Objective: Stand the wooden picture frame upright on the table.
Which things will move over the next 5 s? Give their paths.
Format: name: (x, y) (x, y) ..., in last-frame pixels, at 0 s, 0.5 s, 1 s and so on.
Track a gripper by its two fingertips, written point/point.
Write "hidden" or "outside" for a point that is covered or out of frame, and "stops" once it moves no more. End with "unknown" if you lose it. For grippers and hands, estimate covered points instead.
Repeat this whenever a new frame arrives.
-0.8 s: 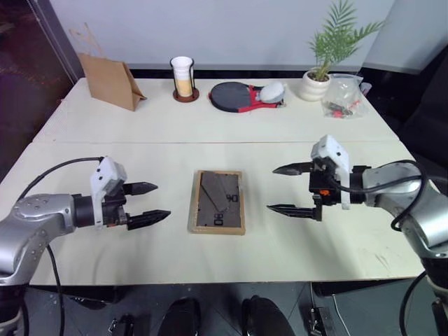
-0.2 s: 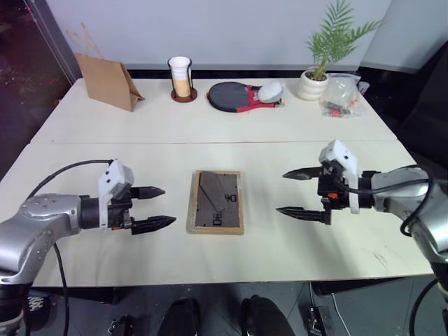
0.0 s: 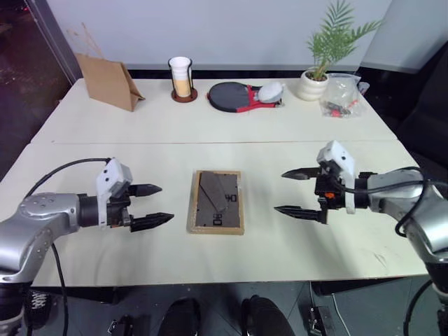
wooden picture frame: (216, 202) (216, 202) (215, 202) (213, 204) (212, 207) (210, 207) (210, 205) (211, 193) (213, 183) (220, 187) (223, 186)
left gripper: (162, 189)/(174, 216) (167, 191)/(172, 200) (180, 203)/(182, 208) (187, 214)/(187, 216) (182, 222)/(183, 223) (182, 224)/(186, 222) (192, 222)/(198, 219) (195, 218)/(199, 215) (198, 209)/(202, 205) (202, 213)/(207, 210) (206, 213)/(210, 209)
right gripper: (281, 176)/(274, 208) (272, 178)/(267, 190) (251, 190)/(250, 195) (238, 199)/(238, 201) (242, 204)/(242, 206) (243, 212)/(243, 214) (234, 218)/(234, 220) (243, 196)/(242, 199) (239, 152)/(233, 167) (218, 158)/(210, 185) (215, 154)/(205, 189)

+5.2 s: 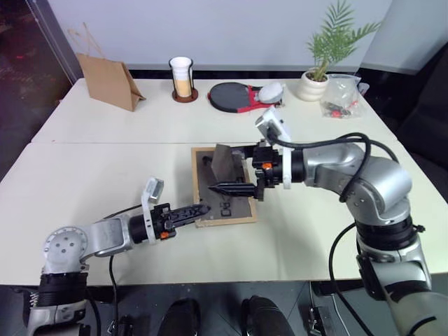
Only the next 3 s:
wooden picture frame: (223, 185) (220, 184) (219, 186) (219, 184) (221, 181) (226, 169) (219, 176)
left gripper: (206, 211)/(211, 208) (203, 211)/(207, 207) (202, 213)/(206, 209) (201, 211)/(205, 207) (188, 222)/(194, 220) (149, 188)/(164, 202) (150, 174)/(166, 194)
right gripper: (218, 150)/(208, 187) (240, 148)/(229, 182) (242, 154)/(238, 178) (227, 158)/(228, 169) (223, 160)/(226, 165) (238, 168)/(230, 188) (231, 184)/(224, 200)

